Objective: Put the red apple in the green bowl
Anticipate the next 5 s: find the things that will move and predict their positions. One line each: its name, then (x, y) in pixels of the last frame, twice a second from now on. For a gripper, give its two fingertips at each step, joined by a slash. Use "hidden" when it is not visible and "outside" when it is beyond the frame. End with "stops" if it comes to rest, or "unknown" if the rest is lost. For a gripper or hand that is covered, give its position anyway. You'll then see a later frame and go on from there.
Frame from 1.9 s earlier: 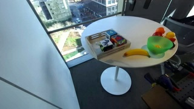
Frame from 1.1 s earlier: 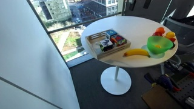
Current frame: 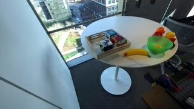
gripper: (152, 4)/(138, 8) (157, 3)/(143, 7) (160, 8)/(146, 12) (161, 8)/(147, 12) (161, 8)/(147, 12) (162, 8)/(148, 12) (167, 7)/(153, 10) (168, 11)/(155, 14) (166, 16)/(154, 18) (164, 20)/(153, 23) (164, 20)/(153, 23)

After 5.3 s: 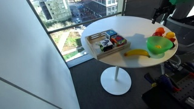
red apple: (157, 36) (157, 36) (157, 36) (157, 36) (157, 36) (157, 36) (158, 35) (158, 35) (158, 34) (158, 31) (158, 27)
gripper: (164, 21)/(153, 24) (164, 25)/(153, 28) (165, 28)/(154, 31) (163, 31)/(153, 33) (164, 32)/(153, 35) (164, 33)/(153, 36) (163, 34)/(154, 37) (163, 34)/(154, 36) (162, 32)/(153, 34) (162, 29)/(153, 31) (163, 24)/(154, 27)

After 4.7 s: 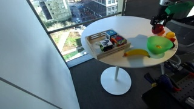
red apple: (158, 29) (158, 25) (159, 27) (162, 30) (163, 34) (161, 38) (159, 40) stops
gripper: (163, 27)/(153, 29) (163, 23)/(154, 26) (163, 24)/(154, 28) (166, 27)/(158, 31) (168, 31)/(160, 36) (165, 34)/(158, 39) (165, 35)/(157, 40) (164, 33)/(156, 38) (165, 30)/(156, 34) (169, 27)/(159, 32) (169, 27)/(159, 31)

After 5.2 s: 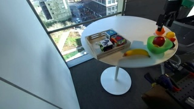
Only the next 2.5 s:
gripper: (169, 27)/(159, 31) (169, 26)/(159, 30) (170, 22)/(160, 25) (178, 14)/(167, 18) (188, 7)/(177, 11) (193, 1)/(181, 4)

